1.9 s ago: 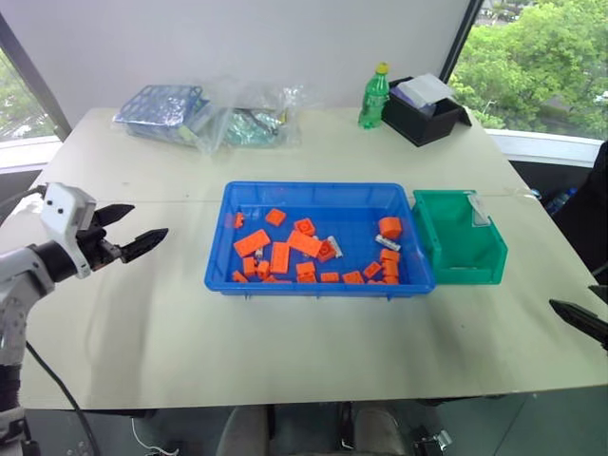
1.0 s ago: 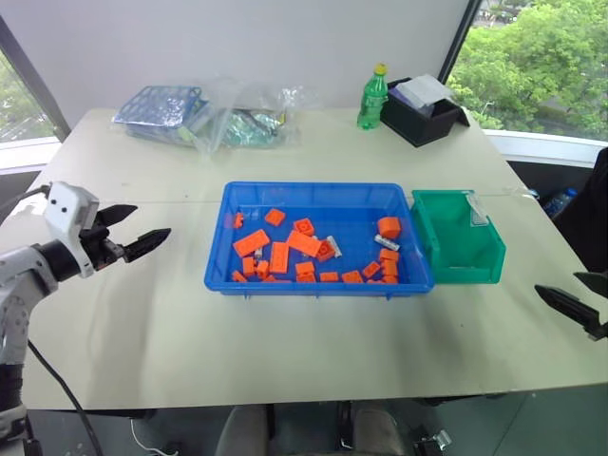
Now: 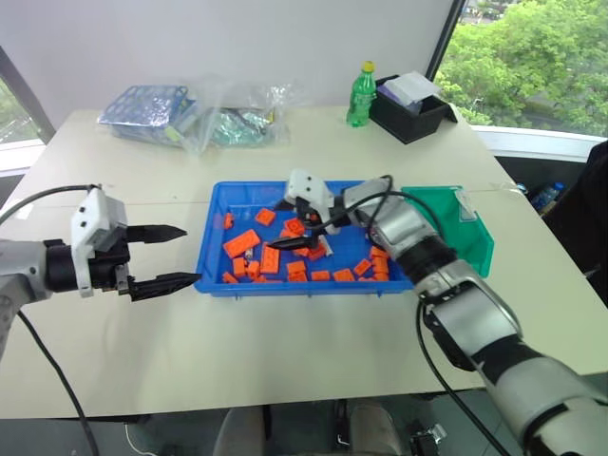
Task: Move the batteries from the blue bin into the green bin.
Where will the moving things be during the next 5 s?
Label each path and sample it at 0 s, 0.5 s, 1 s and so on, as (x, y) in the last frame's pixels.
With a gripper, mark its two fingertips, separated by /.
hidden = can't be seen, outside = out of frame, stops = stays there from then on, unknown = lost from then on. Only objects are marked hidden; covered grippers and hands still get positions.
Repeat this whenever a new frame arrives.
grey battery: (250, 251) hidden (249, 251) (248, 249) (249, 246) (248, 246) (247, 246) (263, 243) (335, 231) (408, 219) (443, 231)
left gripper: (187, 233)/(202, 276) (178, 222)/(198, 263) (181, 221)/(200, 261) (185, 221)/(203, 260) (185, 217)/(204, 257) (187, 219)/(206, 259) (186, 221)/(205, 260) (189, 219)/(207, 260) (207, 213)/(224, 253) (226, 206)/(240, 246) (238, 202)/(251, 242)
right gripper: (273, 208)/(266, 245) (258, 221)/(248, 254) (252, 231)/(243, 251) (249, 229)/(242, 238) (253, 220)/(248, 226) (257, 218)/(249, 240) (255, 227)/(246, 255) (268, 233)/(255, 262) (343, 224)/(326, 246) (418, 214)/(396, 231) (468, 212)/(440, 226)

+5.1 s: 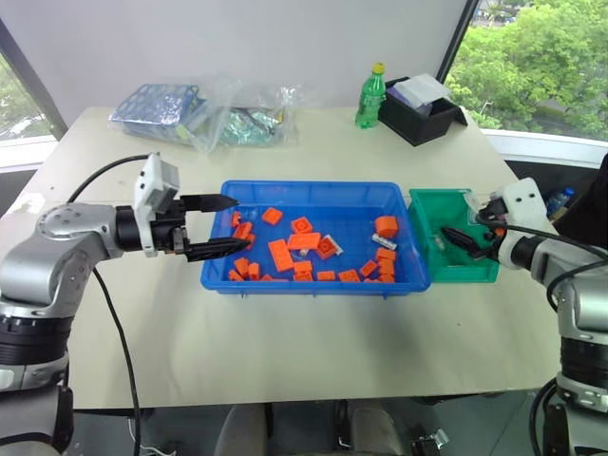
grey battery: (438, 241) (435, 250) hidden hidden (434, 251) hidden hidden (435, 250) (441, 253) (441, 256) (443, 258)
grey battery: (306, 247) (301, 248) (300, 248) (300, 248) (301, 248) (300, 246) (302, 244) (317, 231) (382, 180) hidden hidden
long orange brick: (304, 241) (299, 241) (297, 241) (295, 238) (255, 230) (265, 225) (267, 225) (268, 225) stops
left gripper: (238, 202)/(252, 242) (227, 207)/(241, 248) (224, 210)/(240, 252) (222, 211)/(238, 253) (225, 206)/(241, 248) (229, 206)/(244, 248) (231, 203)/(245, 246) (233, 204)/(247, 247) (241, 208)/(255, 251) (250, 207)/(261, 250) (251, 205)/(262, 248)
right gripper: (471, 213)/(441, 229) (345, 191)/(324, 220) (323, 216)/(307, 239) (310, 231)/(296, 248) (271, 224)/(258, 243) (312, 223)/(296, 246) (311, 230)/(295, 256) (322, 223)/(307, 242) (386, 180)/(367, 193) (394, 189)/(371, 211) (366, 217)/(348, 245)

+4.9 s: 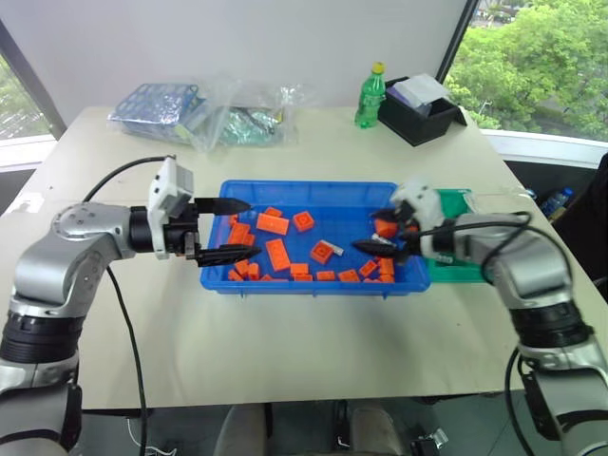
grey battery: (332, 248) (330, 248) (328, 248) (417, 195) (461, 254) (465, 256) hidden hidden hidden hidden (466, 254)
left gripper: (252, 206)/(262, 249) (247, 203)/(259, 246) (243, 199)/(257, 243) (258, 203)/(269, 247) (273, 199)/(283, 244) (271, 201)/(281, 246) (271, 199)/(281, 244) (269, 199)/(280, 243) (270, 193)/(283, 237) stops
right gripper: (370, 215)/(351, 244) (352, 228)/(339, 248) (335, 242)/(328, 252) (424, 185)/(409, 194) (459, 210)/(431, 229) (403, 198)/(378, 228) (374, 213)/(361, 244) (373, 211)/(365, 246) (369, 220)/(372, 254) (363, 218)/(363, 243) (386, 218)/(395, 238)

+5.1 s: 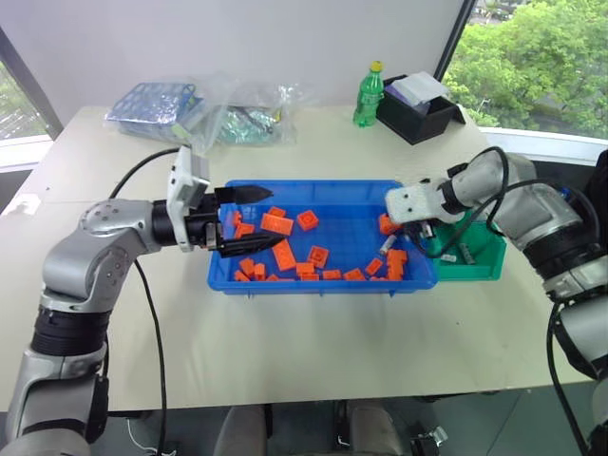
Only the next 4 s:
grey battery: (447, 257) (449, 258) (452, 258) (460, 257) (464, 258) (453, 254) (462, 256) (463, 257) (465, 261)
grey battery: (466, 254) (469, 254) (472, 254) (479, 253) (483, 254) (472, 249) (481, 251) stops
grey battery: (388, 244) (390, 244) (393, 244) (399, 244) (403, 250) (389, 248) (418, 202) (491, 207) (470, 224)
blue bin: (321, 237) (325, 237) (330, 237) (339, 238) (343, 243) (332, 243) (339, 243) stops
green bin: (458, 234) (460, 234) (463, 235) (470, 234) (474, 235) (463, 230) (472, 232) stops
long orange brick: (242, 237) (246, 237) (250, 237) (258, 239) (260, 243) (249, 247) (256, 244) stops
long orange brick: (276, 224) (280, 225) (284, 225) (291, 227) (295, 231) (284, 232) (292, 231) stops
long orange brick: (283, 255) (287, 255) (291, 255) (299, 256) (302, 261) (292, 262) (299, 261) stops
square orange brick: (317, 256) (321, 257) (326, 257) (334, 258) (338, 263) (328, 264) (335, 264) stops
left gripper: (274, 194)/(286, 237) (273, 195)/(285, 240) (272, 196)/(284, 240) (272, 195)/(284, 240) (275, 190)/(289, 236) (275, 190)/(288, 235) (279, 189)/(290, 234) (274, 189)/(284, 233) (252, 193)/(263, 235)
right gripper: (392, 219)/(404, 237) (383, 221)/(405, 252) (372, 220)/(402, 257) (377, 220)/(406, 258) (386, 228)/(408, 259) (384, 241)/(392, 255) (420, 200)/(419, 209) (513, 206)/(496, 219) (529, 216)/(501, 237)

